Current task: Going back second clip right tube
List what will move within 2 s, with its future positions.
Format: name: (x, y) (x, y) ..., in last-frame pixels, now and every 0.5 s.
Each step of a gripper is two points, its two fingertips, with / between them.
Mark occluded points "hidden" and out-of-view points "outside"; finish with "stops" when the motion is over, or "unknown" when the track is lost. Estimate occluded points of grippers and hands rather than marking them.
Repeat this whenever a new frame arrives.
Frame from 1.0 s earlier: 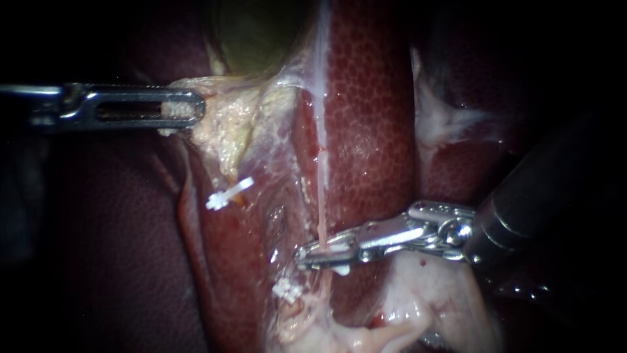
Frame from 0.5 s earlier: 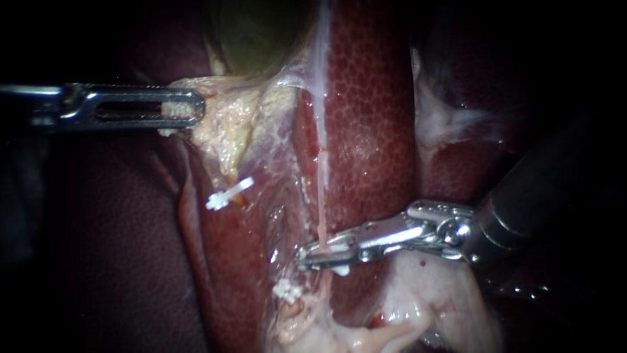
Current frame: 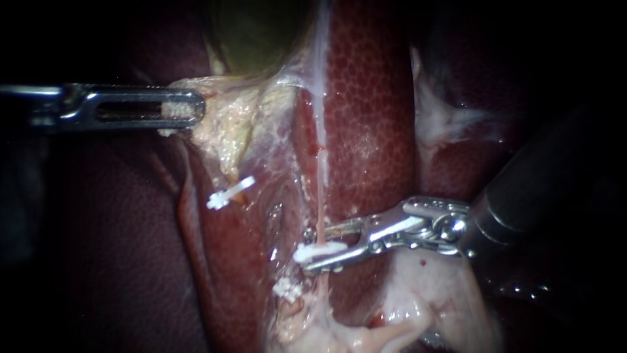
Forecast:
white surgical clip: (228, 194) (228, 194) (232, 195) (252, 198) (271, 201)
gallbladder with pale duct tissue: (245, 80) (245, 80) (246, 81) (254, 81) (262, 82)
left gripper: (205, 108)/(201, 102) (204, 109)/(200, 103) (207, 112)/(203, 106) (230, 122)/(226, 115) (253, 131)/(249, 124)
right gripper: (306, 234)/(304, 269) (338, 203)/(337, 247) (365, 177)/(365, 231) (369, 173)/(370, 231) (373, 170)/(376, 231)

